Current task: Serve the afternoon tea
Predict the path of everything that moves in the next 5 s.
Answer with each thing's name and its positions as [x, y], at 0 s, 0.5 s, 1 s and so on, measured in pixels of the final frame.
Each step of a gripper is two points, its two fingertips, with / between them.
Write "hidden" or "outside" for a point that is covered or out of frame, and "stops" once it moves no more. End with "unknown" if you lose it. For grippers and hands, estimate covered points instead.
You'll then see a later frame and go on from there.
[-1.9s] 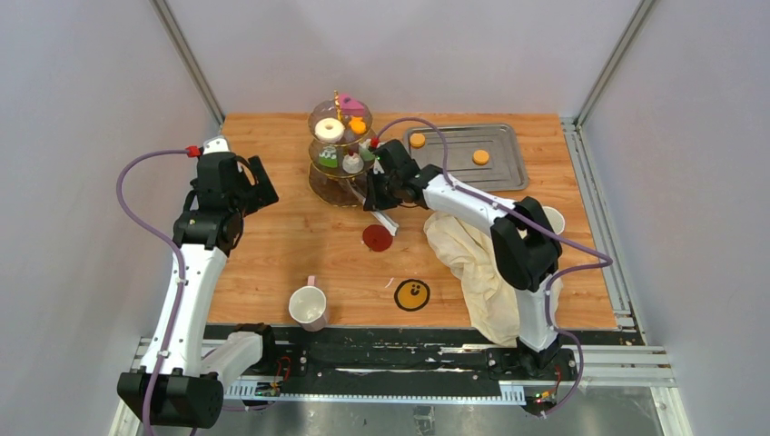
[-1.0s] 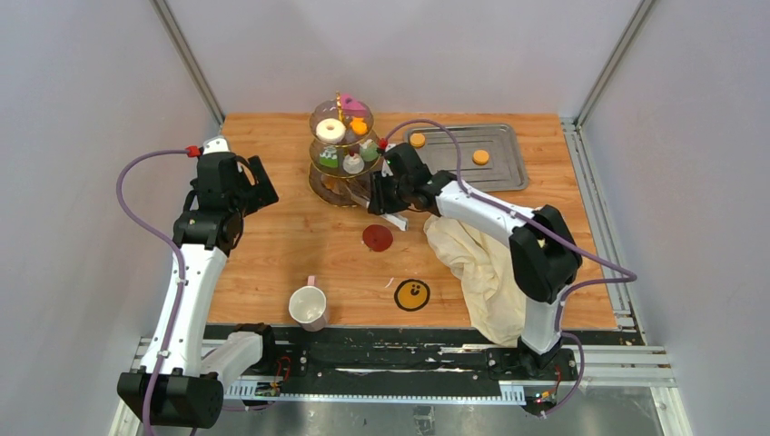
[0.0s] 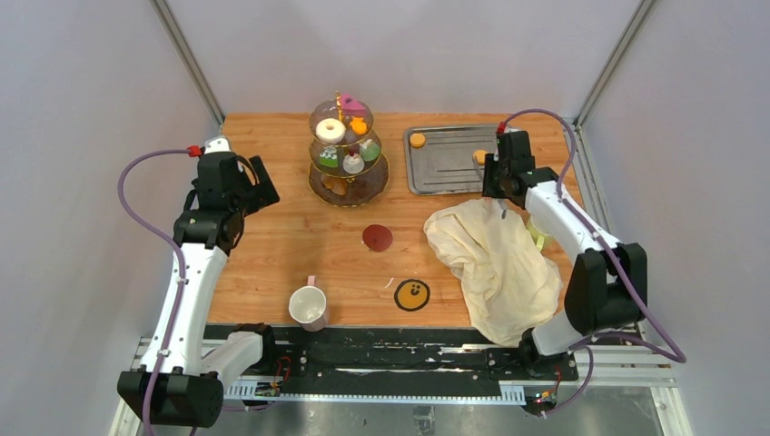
metal tongs: [492, 189] [490, 179] [486, 179] [488, 179] [484, 179] [455, 181] [405, 193] [387, 204] stops
round orange cookie: [480, 157] [480, 157] hidden [481, 160] [473, 159] [435, 159] [377, 176] [358, 192] [357, 193] stops
robot's right gripper: [485, 189]/[496, 190] [485, 182]/[499, 182] [484, 182]/[495, 183] [487, 179]/[499, 179] [485, 182]/[497, 183] [446, 187]/[458, 185] [400, 195]/[410, 191] [386, 209]/[395, 204] stops

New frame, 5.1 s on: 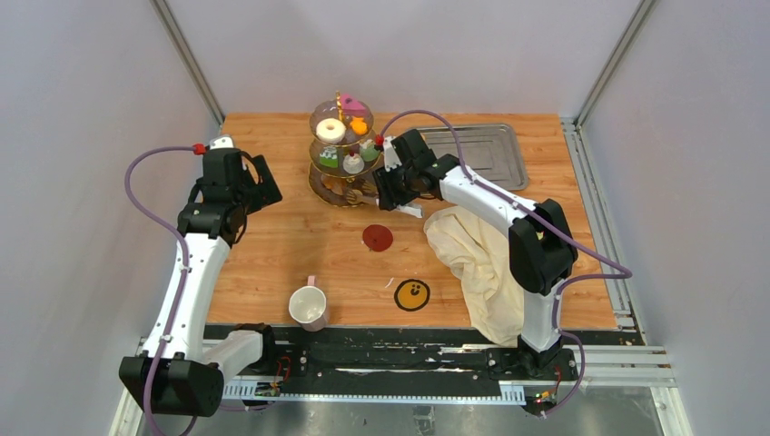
metal tongs: [384, 204] [404, 199] [425, 185] [439, 171] [435, 168] [431, 165] [439, 166] [432, 173] [411, 184] [399, 189] [397, 189]
round orange cookie: hidden hidden hidden [416, 140] [416, 140] [416, 140] [424, 141] [413, 149] [387, 163] [375, 174] [371, 177]
robot's right gripper: [381, 207]/[392, 201] [398, 201]/[404, 198] [444, 181]/[453, 179] [436, 174]/[449, 171] [431, 168]/[444, 166] [429, 166]/[442, 163] [435, 167]/[446, 165] [434, 174]/[446, 172] [400, 186]/[410, 182] [393, 193]/[404, 189] [392, 192]/[404, 187]

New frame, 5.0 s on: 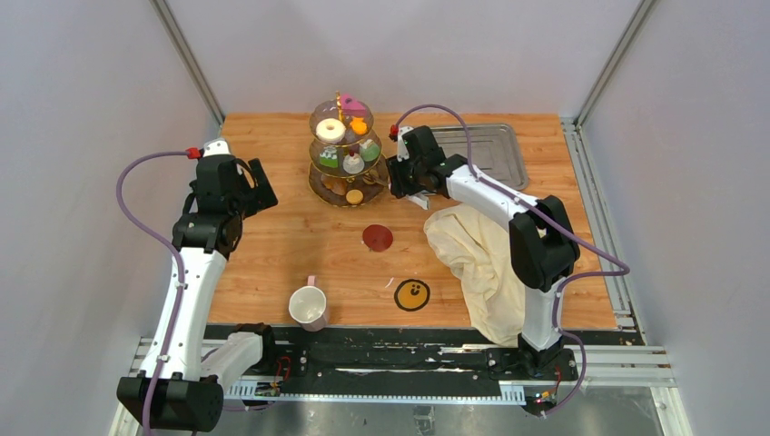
metal tongs: [397, 189] [410, 185] [421, 197] [385, 237] [325, 235] [308, 235] stops
pink mug: [309, 306] [309, 306] [309, 306] [309, 306] [309, 306] [309, 306] [309, 306] [309, 306] [309, 306] [322, 289] [337, 268]
robot's left gripper: [230, 205]/[267, 191] [230, 205]/[267, 191] [230, 205]/[268, 191] [230, 207]/[267, 193] [218, 210]/[257, 195] [222, 208]/[261, 194] [247, 217]/[287, 211] [279, 260]/[317, 257] [293, 279]/[322, 279] [316, 285]/[321, 286] [339, 270]/[344, 272]
robot's right gripper: [392, 192]/[404, 187] [403, 187]/[407, 185] [429, 190]/[433, 188] [377, 252]/[380, 248] [319, 243]/[324, 238] [307, 238]/[325, 221] [343, 254]/[361, 238] [404, 236]/[428, 230] [415, 234]/[439, 229] stops

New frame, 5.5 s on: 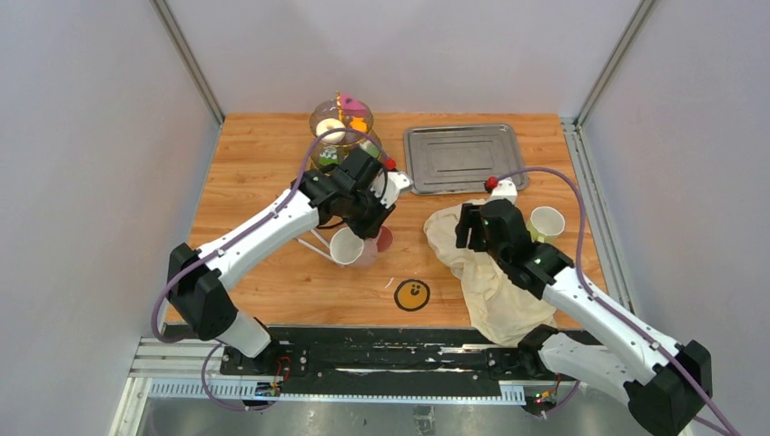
pink mug: [353, 247] [367, 233] [371, 230] [373, 228] stops
robot's left gripper: [375, 232]/[378, 236] [390, 219]/[392, 224] [392, 221]/[393, 225] [393, 219]/[395, 227] [392, 214]/[397, 230] [393, 210]/[398, 226] [395, 219]/[397, 224] [397, 220]/[399, 225] [401, 222]/[403, 227] [399, 218]/[401, 225] [400, 205]/[403, 217]
robot's right gripper: [458, 227]/[482, 227] [477, 228]/[501, 229] [484, 228]/[509, 231] [488, 229]/[512, 231] stops

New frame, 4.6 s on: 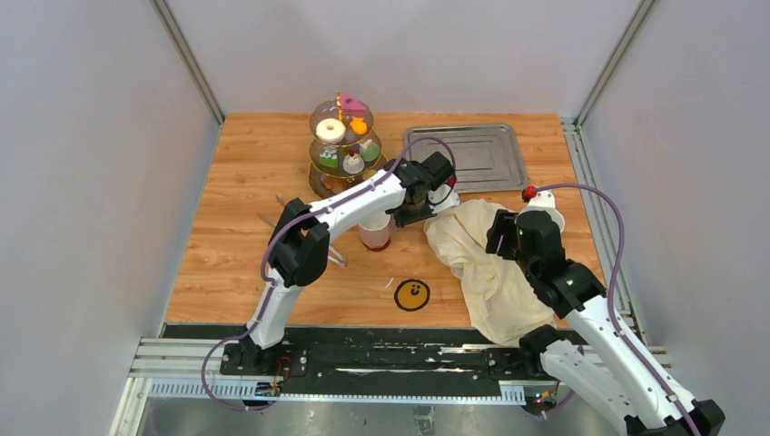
light green mug: [545, 225] hidden [545, 225] [545, 225] [545, 225] [548, 225] [551, 225] hidden hidden [466, 196] [423, 252]
robot's left gripper: [397, 216]/[400, 224] [401, 202]/[405, 215] [405, 174]/[413, 188] [395, 173]/[408, 188] [399, 178]/[411, 193] [399, 178]/[411, 194] [399, 179]/[411, 194] [396, 177]/[408, 193] [392, 181]/[404, 196] [322, 162]/[340, 170] [273, 190]/[307, 191]
robot's right gripper: [491, 231]/[515, 233] [497, 232]/[521, 234] [548, 227]/[571, 235] [540, 247]/[553, 253] [539, 238]/[553, 243] [541, 240]/[547, 243] [548, 233]/[558, 238] [549, 241]/[557, 245] [559, 226]/[563, 227] [467, 223]/[470, 222] [431, 297]/[434, 294]

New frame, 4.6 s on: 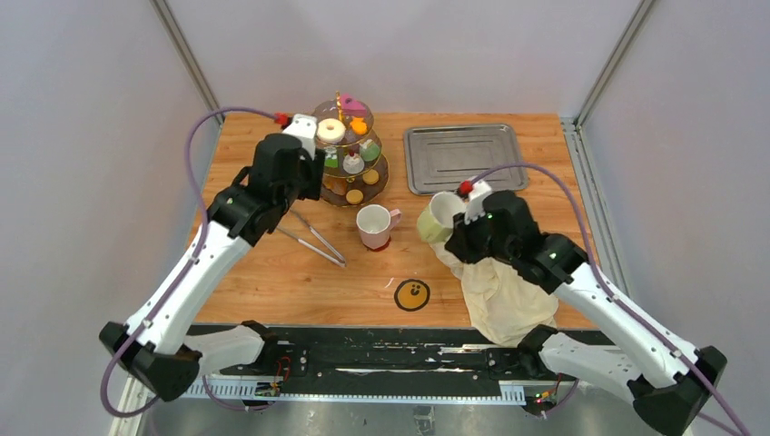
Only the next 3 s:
light green mug: [440, 218] [417, 264] [410, 282] stops
robot's left gripper: [295, 171]/[319, 176] [274, 193]/[307, 194] [276, 193]/[309, 194] [281, 192]/[314, 194] [284, 192]/[317, 194] [288, 193]/[321, 195] [287, 199]/[325, 199]
robot's right gripper: [447, 245]/[450, 244] [430, 294]/[432, 291] [425, 301]/[428, 298] [426, 302]/[429, 300] [427, 306]/[434, 300] [420, 298]/[439, 279] [484, 190]/[518, 188]

